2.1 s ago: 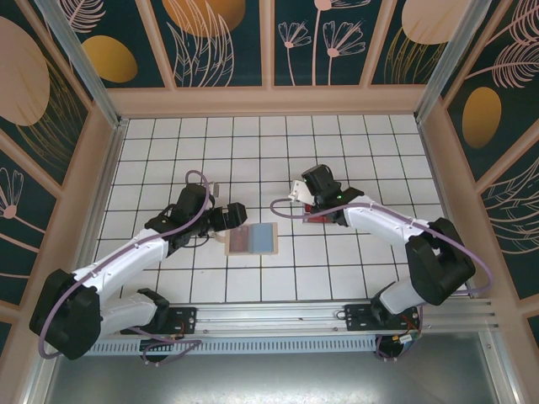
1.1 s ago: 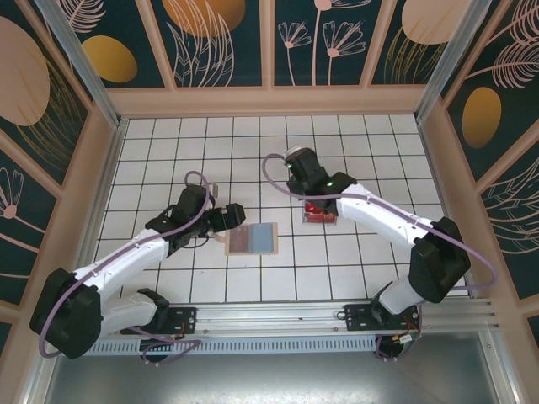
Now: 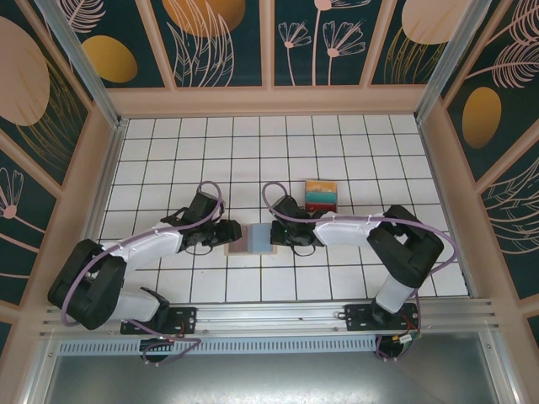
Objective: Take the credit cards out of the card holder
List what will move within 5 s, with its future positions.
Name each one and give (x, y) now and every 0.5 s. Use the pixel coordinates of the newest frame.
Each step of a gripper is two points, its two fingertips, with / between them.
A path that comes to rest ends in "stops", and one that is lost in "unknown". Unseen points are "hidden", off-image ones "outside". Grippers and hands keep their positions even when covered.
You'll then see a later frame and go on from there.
robot's left gripper: (228, 236)/(239, 233) (229, 240)/(240, 236) (237, 239)/(249, 236) (249, 236)/(259, 233) (248, 228)/(256, 227) (228, 237)/(234, 236) (232, 239)/(237, 238) (233, 240)/(238, 238) (233, 240)/(238, 238) (235, 240)/(241, 238) (230, 238)/(236, 236)
robot's right gripper: (277, 236)/(278, 236) (277, 236)/(277, 236) (277, 236)/(277, 236) (277, 236)/(277, 236) (276, 236)/(277, 236) (259, 225)/(261, 225) (250, 235)/(252, 236) (255, 238)/(257, 238) (277, 234)/(280, 235) stops

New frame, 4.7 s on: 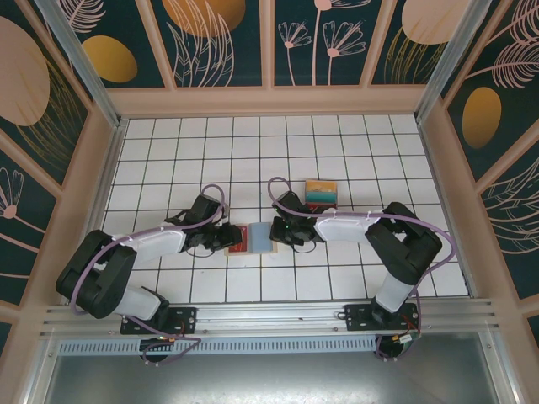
red credit card: (237, 239) (237, 239) (241, 238) (243, 238) (244, 238) (244, 238) (245, 239) (247, 239) (250, 238) (254, 235) (267, 222)
robot's right gripper: (274, 236)/(277, 236) (274, 236)/(277, 236) (274, 236)/(277, 236) (274, 234)/(279, 235) (256, 226)/(260, 227) (254, 237)/(257, 238) (252, 238)/(255, 239) (256, 238)/(257, 238) (260, 236)/(263, 237) (258, 237)/(260, 237) (267, 236)/(267, 236)

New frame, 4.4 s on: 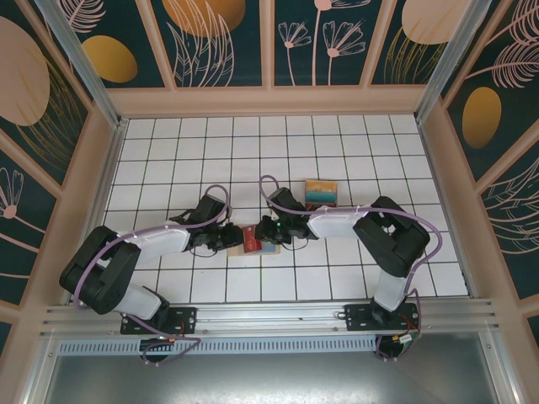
red credit card: (252, 238) (264, 225) (277, 211) (289, 199) (305, 207) (318, 214) hidden hidden hidden (321, 207) (321, 207)
robot's left gripper: (237, 241)/(242, 239) (237, 241)/(241, 240) (237, 241)/(241, 240) (228, 218)/(249, 212) (221, 205)/(245, 199) (218, 206)/(243, 200) (218, 207)/(243, 201) (218, 209)/(242, 203) (218, 210)/(242, 203) (218, 210)/(242, 203) (209, 208)/(235, 201)
robot's right gripper: (257, 236)/(261, 238) (264, 237)/(264, 237) (281, 230)/(281, 230) (294, 194)/(294, 194) (316, 190)/(316, 189) (326, 212)/(326, 212) (323, 210)/(323, 210) (323, 214)/(323, 214) (323, 214)/(327, 204) (325, 197)/(331, 188) (328, 177)/(347, 172)

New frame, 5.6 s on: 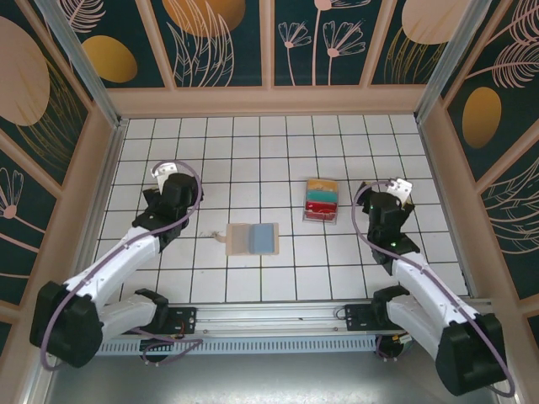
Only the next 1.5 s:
robot's left gripper: (157, 188)/(189, 180) (132, 191)/(159, 180) (135, 187)/(163, 177) (138, 189)/(168, 181)
robot's right gripper: (371, 185)/(400, 198) (380, 185)/(408, 198) (375, 179)/(403, 189) (366, 181)/(395, 187)

